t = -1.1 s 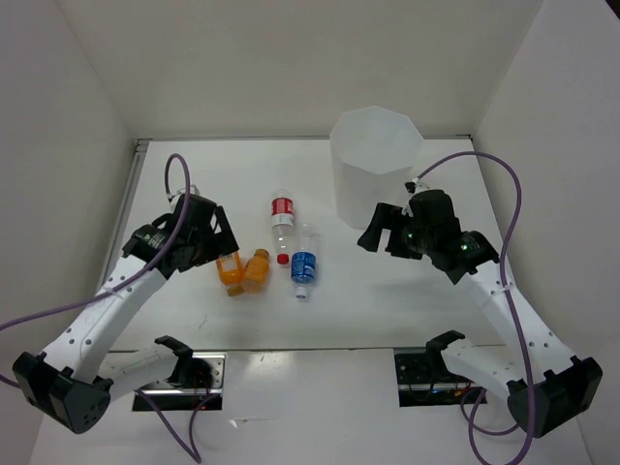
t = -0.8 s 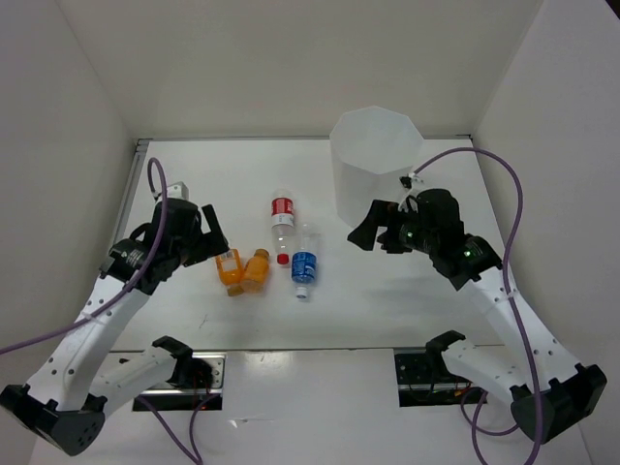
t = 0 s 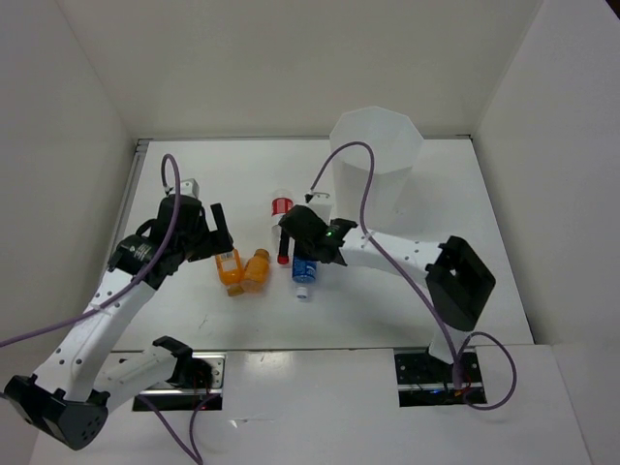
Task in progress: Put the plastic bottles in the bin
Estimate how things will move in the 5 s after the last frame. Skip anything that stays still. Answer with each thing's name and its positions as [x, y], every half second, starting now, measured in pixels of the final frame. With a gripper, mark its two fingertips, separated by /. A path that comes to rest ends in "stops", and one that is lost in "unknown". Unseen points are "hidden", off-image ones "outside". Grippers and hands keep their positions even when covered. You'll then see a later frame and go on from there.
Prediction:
clear bottle with blue label: [304, 261] [303, 239] [306, 179] [347, 131] [381, 113] [373, 157] hidden hidden hidden hidden hidden
clear bottle with red label: [283, 226] [283, 226] [283, 226] [284, 226] [286, 226] [285, 219] [276, 146] [351, 105] [368, 131] [370, 152] [370, 160]
robot's left gripper: [196, 248]/[231, 239] [200, 249]/[234, 241] [233, 229]/[264, 221] [268, 214]/[296, 208] [274, 222]/[302, 218] [277, 225]/[298, 223] [264, 157]/[287, 153] [341, 71]/[367, 72] [357, 92]/[390, 96] [286, 86]/[327, 86] [180, 231]/[214, 216]
robot's right gripper: [287, 249]/[319, 252] [294, 255]/[316, 257] [289, 180]/[316, 180] [363, 89]/[391, 95] [374, 105]/[400, 111] [369, 112]/[400, 120] [386, 98]/[422, 111] [429, 117]/[461, 140] [411, 140]/[442, 159] [328, 159]/[363, 158] [246, 242]/[279, 234]

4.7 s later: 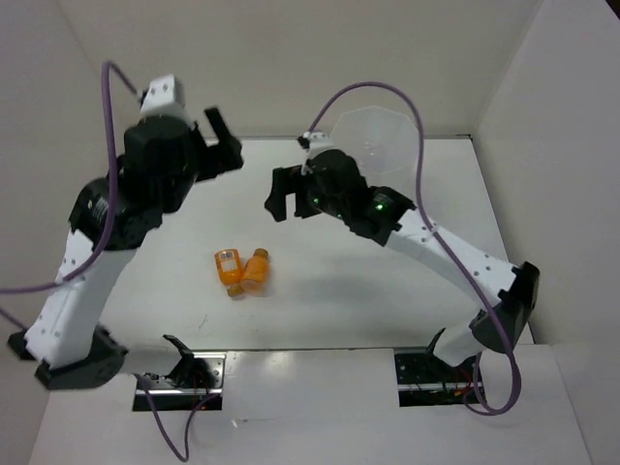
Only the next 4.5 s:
orange bottle with white label: [230, 271] [230, 271] [229, 271] [232, 271] [237, 270] [244, 257] [269, 175] [335, 121] [377, 151] hidden
plain orange bottle: [256, 271] [256, 271] [259, 271] [269, 245] [327, 171] [368, 138] hidden hidden hidden hidden
robot's left gripper: [196, 152]/[238, 142] [197, 275]/[228, 258] [196, 285]/[222, 263] [207, 292]/[235, 272] [220, 273]/[247, 257] [231, 263]/[252, 254] [249, 166]/[272, 155] [339, 84]/[366, 82] [357, 97]/[392, 99] [256, 114]/[298, 107]
robot's right gripper: [266, 204]/[299, 195] [247, 265]/[280, 259] [246, 271]/[273, 267] [254, 262]/[278, 260] [315, 144]/[341, 151] [367, 119]/[391, 129] [369, 119]/[402, 133] [427, 140]/[455, 165] [418, 161]/[447, 185] [414, 177]/[443, 200]

